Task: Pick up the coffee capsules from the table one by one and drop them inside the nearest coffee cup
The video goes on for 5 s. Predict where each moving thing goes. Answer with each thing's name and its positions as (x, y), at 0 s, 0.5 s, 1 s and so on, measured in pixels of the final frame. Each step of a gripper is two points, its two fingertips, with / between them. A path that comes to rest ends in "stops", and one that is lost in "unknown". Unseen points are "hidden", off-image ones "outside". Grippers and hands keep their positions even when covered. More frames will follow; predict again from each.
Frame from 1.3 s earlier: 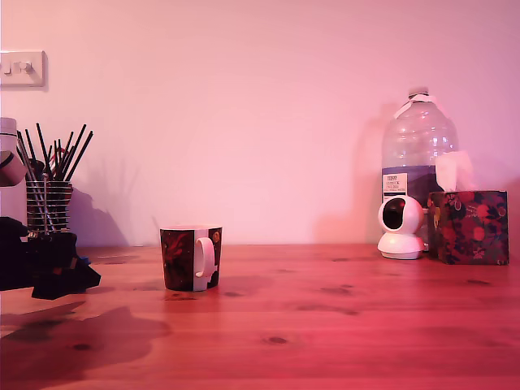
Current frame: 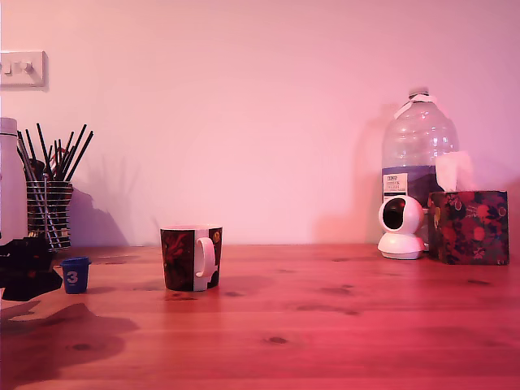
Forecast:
small blue coffee capsule: (76, 275) (76, 275) (76, 275) hidden hidden (83, 237) (90, 210) (123, 177) (171, 152) (181, 167) (185, 188)
gripper: (21, 283)/(60, 284) (30, 280)/(68, 278) (57, 271)/(92, 269) (67, 280)/(101, 277) (75, 284)/(94, 283) (83, 282)/(99, 280) (89, 226)/(103, 223) (125, 205)/(139, 202) (173, 167)/(185, 164) (184, 180)/(197, 179) (187, 202)/(200, 201)

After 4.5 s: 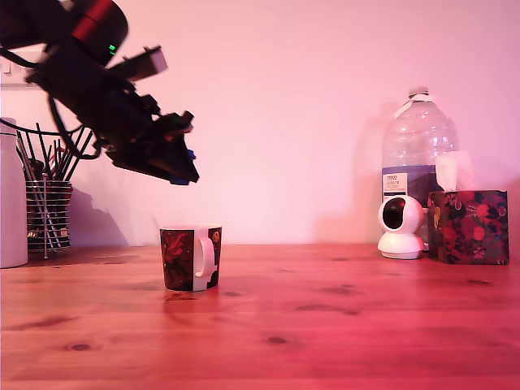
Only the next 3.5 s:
small blue coffee capsule: (181, 167) (185, 188) hidden hidden hidden hidden hidden hidden
gripper: (184, 180)/(197, 179) (187, 202)/(200, 201) (187, 211)/(200, 211) (183, 212)/(203, 212) (183, 212)/(209, 211) (188, 188)/(192, 188) (96, 215)/(96, 215) outside

